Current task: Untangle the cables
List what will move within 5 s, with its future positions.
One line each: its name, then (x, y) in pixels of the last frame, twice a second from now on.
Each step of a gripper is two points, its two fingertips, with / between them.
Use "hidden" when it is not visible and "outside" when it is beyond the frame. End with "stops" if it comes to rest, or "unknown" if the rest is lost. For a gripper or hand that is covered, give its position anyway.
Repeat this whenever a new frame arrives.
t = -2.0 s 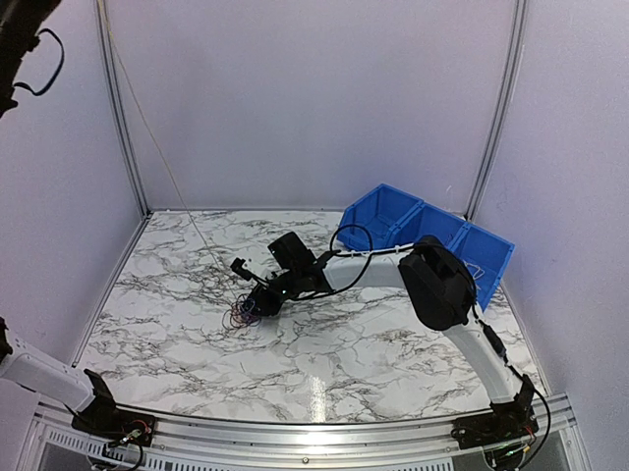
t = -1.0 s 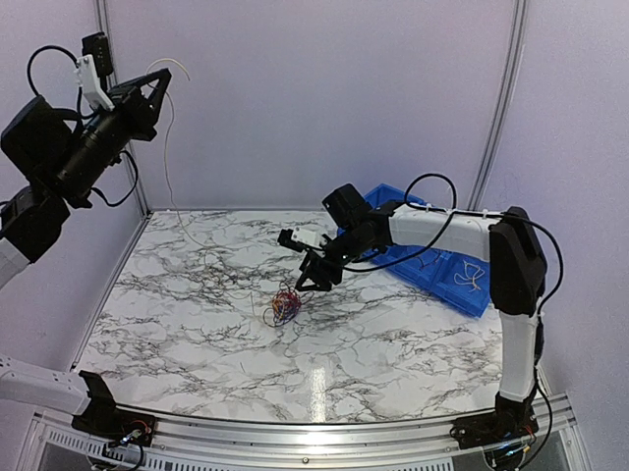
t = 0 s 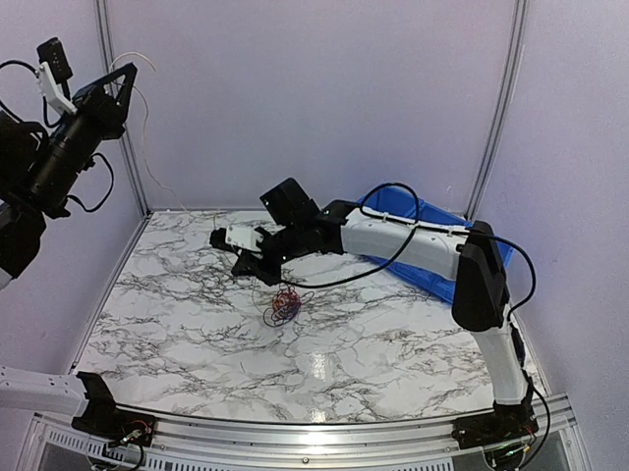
yellow cable: (183, 203) (201, 186) (269, 201) (257, 202) (256, 206) (253, 207) (252, 208) (266, 201) (342, 145) (413, 160) (396, 178)
blue cable: (288, 307) (199, 276) (286, 272) (248, 280) (261, 295) (255, 286) (257, 289) (273, 289) (284, 262) (285, 269) (286, 271)
red cable: (284, 305) (209, 293) (300, 290) (254, 292) (273, 311) (267, 306) (264, 306) (278, 296) (281, 277) stops
robot's left gripper: (133, 68)/(134, 68) (142, 123)/(143, 123) (153, 246)/(180, 243) (195, 265)/(216, 268) (232, 249)/(250, 254) (229, 249)/(245, 253) (242, 259)/(255, 263) (274, 271)/(279, 272) (277, 265)/(281, 265) (267, 270)/(272, 270) (240, 244)/(254, 245)
robot's right gripper: (234, 271)/(234, 271) (222, 156)/(222, 156) (238, 155)/(238, 154) (241, 153)/(242, 153) (230, 162)/(230, 162) (230, 169)/(230, 169) (230, 170)/(230, 169) (243, 161)/(243, 161) (337, 52)/(337, 52) (395, 26)/(395, 26) (401, 121)/(401, 120)

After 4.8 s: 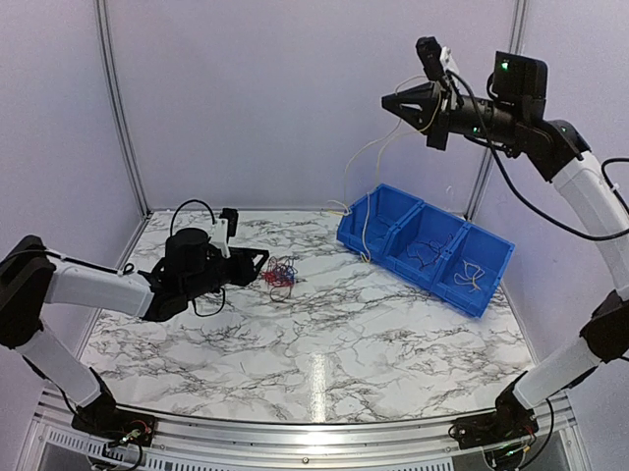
yellow cable: (376, 163) (426, 201) (468, 230) (485, 242) (477, 258) (475, 265) (474, 269) (476, 278) stops
robot's left gripper: (254, 253)/(266, 254) (216, 236)/(230, 237) (203, 239)/(218, 239) (199, 245)/(214, 244) (196, 250)/(211, 249) (196, 254)/(212, 253) (196, 255)/(211, 254) (213, 267)/(228, 269) (246, 275)/(263, 284) (241, 271)/(258, 279) (240, 274)/(257, 282)
robot's right gripper: (384, 101)/(384, 101) (442, 145)/(442, 145) (494, 154)/(494, 154) (509, 174)/(509, 173) (496, 213)/(496, 213) (481, 255)/(492, 249) (497, 244)/(513, 234) (505, 266)/(522, 249) (497, 244)/(513, 225) (463, 288)/(477, 268) (472, 277)/(473, 276)

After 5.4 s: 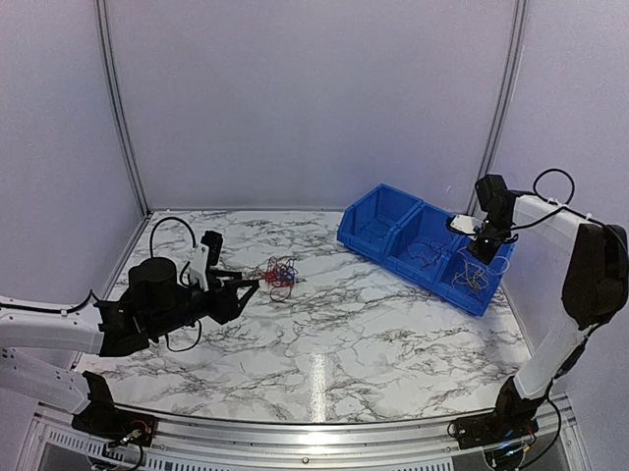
blue cable: (286, 271) (286, 271) (286, 271) (286, 271) (287, 271) (288, 271) (290, 279) (291, 288) (293, 294) (295, 291) (303, 232)
red cable: (278, 276) (278, 276) (278, 276) (278, 276) (279, 277) (279, 278) (281, 282) (283, 288) (284, 296) (285, 297) (299, 284)
robot's left gripper: (241, 276)/(257, 284) (242, 279)/(259, 287) (260, 266)/(278, 270) (267, 260)/(286, 262) (264, 265)/(281, 266) (268, 262)/(284, 263) (274, 262)/(290, 262) (269, 290)/(282, 292) (282, 274)/(295, 275) (287, 276)/(300, 275) (287, 281)/(295, 280)
robot's right gripper: (479, 254)/(479, 253) (476, 258)/(485, 244) (428, 242)/(437, 225) (335, 272)/(339, 255) (295, 269)/(298, 252) (297, 266)/(297, 263) (295, 258)/(295, 256) (303, 277)/(303, 277) (301, 272)/(301, 272) (297, 261)/(297, 261) (291, 172)/(291, 172)

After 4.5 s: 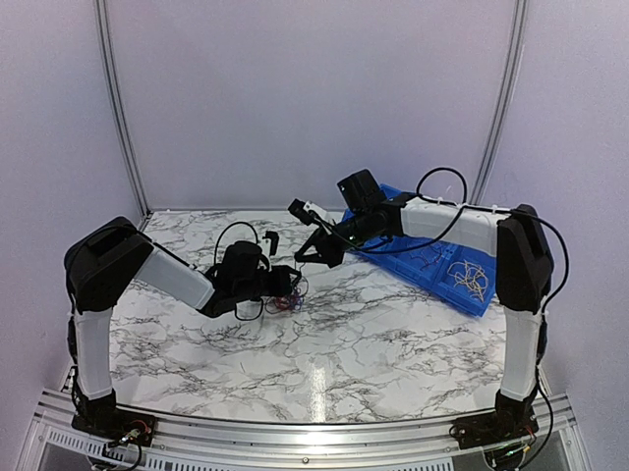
blue cable: (295, 290) (303, 227) (307, 207) (306, 221) (295, 243) (284, 250) (272, 263) (263, 274) (227, 232) (186, 185) (161, 154)
red cable: (285, 297) (300, 283) (303, 284) (299, 296) (298, 304) (294, 302) (288, 297) (280, 297) (277, 300) (279, 302) (282, 302)
robot's left gripper: (287, 275)/(299, 275) (287, 281)/(295, 280) (287, 283)/(294, 281) (255, 257)/(272, 257) (276, 258)/(291, 269) (289, 256)/(290, 257) (256, 261)/(256, 261) (244, 275)/(244, 275) (216, 243)/(217, 243) (131, 137)/(131, 136) (155, 147)/(155, 147)
robot's right gripper: (296, 259)/(296, 259) (292, 165)/(292, 165) (325, 102)/(325, 102) (311, 158)/(311, 157) (284, 187)/(284, 187) (279, 190)/(280, 187) (288, 275)/(295, 255) (281, 304)/(288, 283) (282, 299)/(283, 299) (284, 299)/(284, 299) (285, 278)/(291, 259)

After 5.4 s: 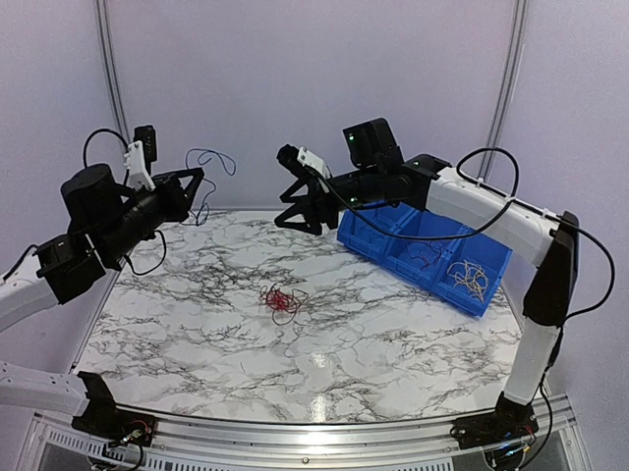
blue cable: (207, 184) (220, 189) (222, 186) (227, 190) (229, 190) (219, 187) (213, 189) (218, 198) (230, 235) (251, 283) (267, 293)
robot's left gripper: (200, 172)/(200, 172) (214, 172)/(215, 172) (216, 168)/(217, 168) (220, 172)/(220, 171) (223, 171)/(223, 171) (217, 170)/(218, 169) (170, 146)/(171, 146) (169, 149)/(170, 149) (195, 220)/(202, 218) (200, 262)/(215, 265) (229, 278)/(248, 283)
robot's right gripper: (277, 222)/(283, 200) (258, 228)/(263, 212) (251, 227)/(254, 213) (243, 227)/(246, 216) (239, 231)/(240, 224) (240, 231)/(240, 231) (262, 246)/(262, 246) (265, 246)/(265, 246) (273, 240)/(273, 240) (288, 245)/(288, 245) (283, 246)/(283, 245)

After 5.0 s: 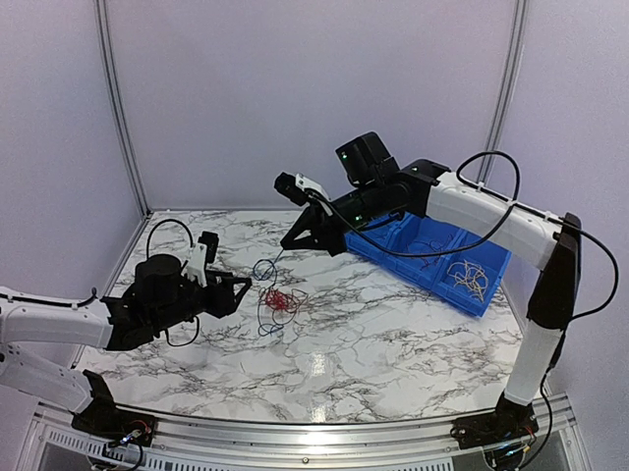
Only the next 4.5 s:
blue cable: (268, 293) (271, 292) (275, 281) (278, 274) (282, 283) (281, 278) (299, 227) (348, 160) (376, 194) (376, 223)
robot's left gripper: (232, 276)/(250, 282) (255, 266)/(269, 269) (272, 254)/(273, 254) (276, 248)/(276, 248) (282, 256)/(282, 256) (275, 249)/(284, 249) (263, 264)/(274, 263) (233, 273)/(245, 271) (223, 265)/(235, 262) (221, 270)/(233, 267)
robot's right gripper: (283, 246)/(283, 246) (281, 250)/(281, 250) (279, 260)/(279, 249) (297, 252)/(299, 239) (269, 263)/(270, 253) (265, 259)/(265, 259) (299, 172)/(298, 172) (359, 108)/(359, 108) (385, 145)/(385, 145) (384, 185)/(389, 184)

